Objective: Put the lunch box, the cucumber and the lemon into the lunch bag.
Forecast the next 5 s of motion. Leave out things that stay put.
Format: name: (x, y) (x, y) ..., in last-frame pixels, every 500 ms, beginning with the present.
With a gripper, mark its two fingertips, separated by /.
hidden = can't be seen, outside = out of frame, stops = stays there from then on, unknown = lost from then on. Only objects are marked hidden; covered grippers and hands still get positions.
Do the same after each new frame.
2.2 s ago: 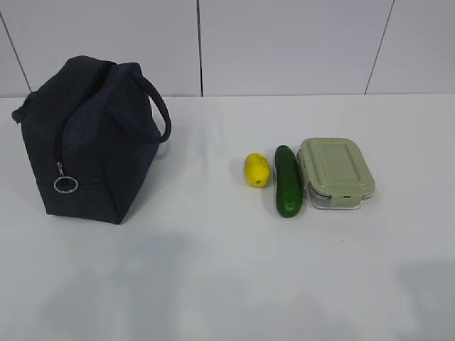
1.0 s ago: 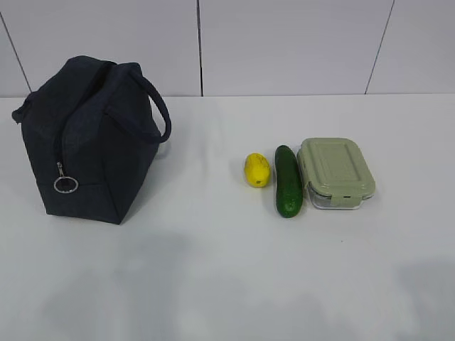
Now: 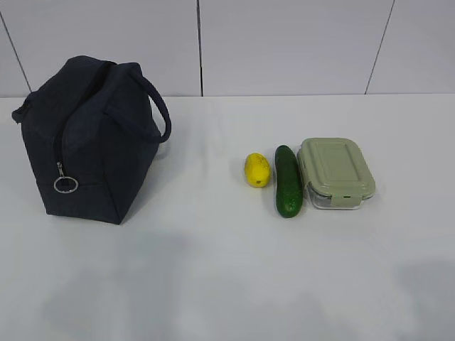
robot's right gripper: outside outside outside (397, 163)/(417, 164) (363, 152)/(378, 160) (408, 138)/(419, 150) (401, 149)/(411, 159) (381, 145)/(395, 161) (373, 153)/(385, 168) (355, 158)/(367, 169) (341, 163)/(353, 174)

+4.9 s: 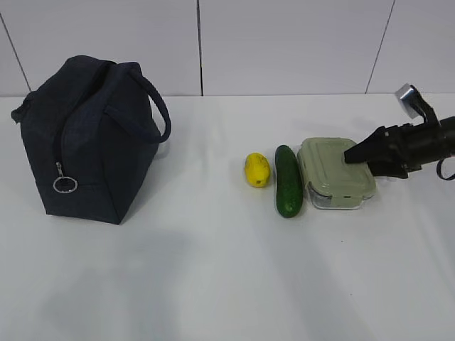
dark navy lunch bag: (90, 140) (90, 140) (90, 140) (90, 140) (90, 140) (90, 140) (90, 140) (90, 135) (89, 129) (91, 125) (110, 132)
green-lidded lunch box: (336, 173) (331, 173) (328, 173) (323, 175) stops
green cucumber: (288, 181) (282, 182) (280, 183) (273, 184) stops
yellow lemon: (257, 170) (256, 170) (253, 171) (246, 171) stops
robot's left gripper: outside outside outside outside outside outside (26, 100)/(54, 100) (57, 121)/(71, 121) (42, 97)/(42, 97) (88, 96)/(89, 96) (96, 98)/(96, 98)
robot's right gripper: (347, 158)/(358, 170) (334, 163)/(345, 174) stops

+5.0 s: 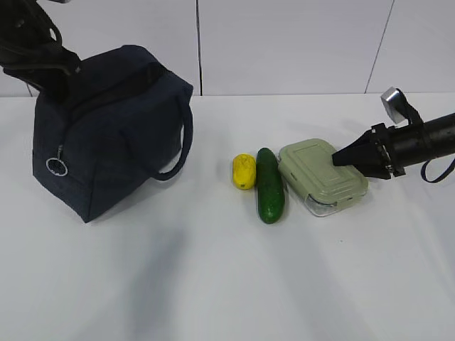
dark navy lunch bag: (110, 132) (105, 133) (105, 133) (105, 133) (105, 133) (105, 133) (105, 133) (110, 133) (119, 133) (120, 132) (123, 133)
green-lidded lunch box: (323, 177) (321, 170) (321, 155) (320, 142) (306, 117) (271, 101) (232, 87) (207, 80) (203, 82) (203, 94) (201, 107)
robot's left gripper: (97, 98)/(97, 98) (88, 97)/(89, 97) (88, 97)/(89, 97) (88, 97)/(89, 97) (88, 97)/(89, 98) (88, 97)/(89, 98) (88, 97)/(89, 98) (98, 99)/(99, 99) (117, 102)/(117, 102) (126, 102)/(126, 102) (140, 100)/(140, 100)
robot's right gripper: (336, 163)/(343, 172) (334, 156)/(342, 166) (334, 139)/(342, 152) (333, 130)/(340, 144) (323, 100)/(329, 115) (278, 74)/(285, 91) (241, 61)/(248, 80) (222, 59)/(228, 79) (220, 60)/(227, 80) (220, 77)/(227, 96) (220, 88)/(227, 106)

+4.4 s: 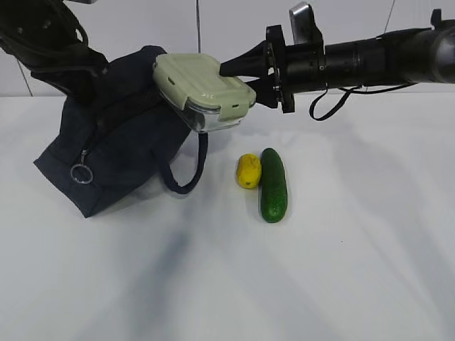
dark navy lunch bag: (119, 131) (122, 133) (126, 134) (129, 135) (134, 137) (138, 139) (137, 139) (139, 144) stops
green-lidded lunch box: (204, 92) (201, 105) (198, 118) (194, 129) (182, 134) (171, 139) (158, 144) (152, 150) stops
robot's left gripper: (124, 102)/(124, 102) (136, 100)/(137, 100) (154, 99)/(155, 99) (164, 99)/(164, 99) (170, 98)/(170, 98) (180, 116)/(180, 116) (183, 120)/(184, 120) (186, 131)/(186, 131) stops
robot's right gripper: (220, 70)/(227, 89) (220, 88)/(227, 106) (221, 98)/(229, 114) (202, 109)/(211, 124) (184, 108)/(192, 124) (170, 116)/(181, 130) (165, 125)/(175, 139) (163, 128)/(175, 144) (225, 93)/(235, 112) (271, 109)/(289, 118) (266, 144)/(290, 146)

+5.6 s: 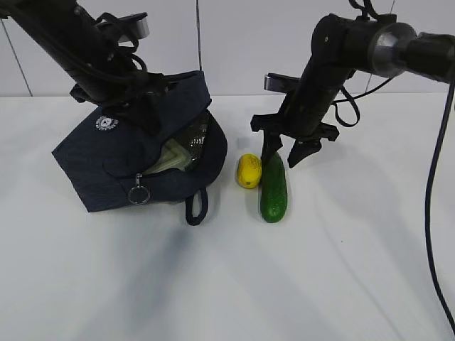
dark navy lunch bag: (141, 144) (141, 144) (141, 144) (149, 132) (153, 129) stops
green-lidded lunch box: (155, 152) (155, 152) (155, 152) (164, 148) (169, 147) (171, 147) (171, 147) (170, 147) stops
green cucumber: (273, 185) (276, 185) (249, 120) (206, 124) (182, 121) hidden hidden hidden hidden hidden hidden
robot's left gripper: (185, 134)/(185, 134) (185, 134)/(185, 134) (186, 131)/(186, 131) (192, 91)/(193, 91) (191, 94)/(191, 94) (190, 95)/(190, 95) (190, 95)/(190, 95) (187, 95)/(187, 95) (183, 92)/(184, 92) stops
robot's right gripper: (265, 164)/(288, 166) (264, 174)/(282, 175) (241, 111)/(255, 114) (193, 109)/(204, 117) (174, 97)/(182, 109) (171, 86)/(184, 106) (176, 88)/(190, 109) (213, 71)/(234, 84) (251, 23)/(277, 31) outside outside

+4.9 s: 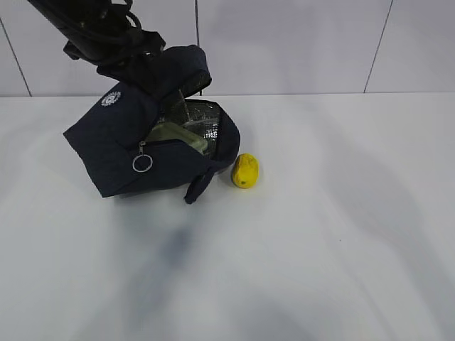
robot's right gripper: outside outside outside (331, 122)/(360, 120) (282, 170)/(308, 171) (266, 174)/(299, 177) (250, 165)/(281, 170) (236, 161)/(265, 166) (235, 170)/(263, 175) (237, 171)/(253, 174) (235, 173)/(253, 175)

